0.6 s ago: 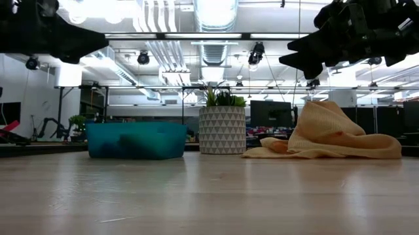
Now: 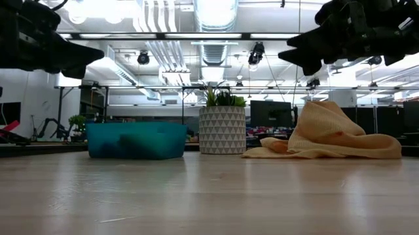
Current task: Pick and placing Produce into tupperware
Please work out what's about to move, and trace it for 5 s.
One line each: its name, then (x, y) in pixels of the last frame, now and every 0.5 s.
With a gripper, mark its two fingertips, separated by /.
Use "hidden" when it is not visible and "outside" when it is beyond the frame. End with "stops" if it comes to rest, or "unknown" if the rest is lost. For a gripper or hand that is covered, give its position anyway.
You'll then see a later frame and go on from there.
robot's right gripper: (285, 45)/(278, 57) (293, 37)/(288, 47) (325, 30)/(314, 44) (326, 58)/(313, 71) (317, 64)/(312, 67) (313, 64)/(313, 64) stops

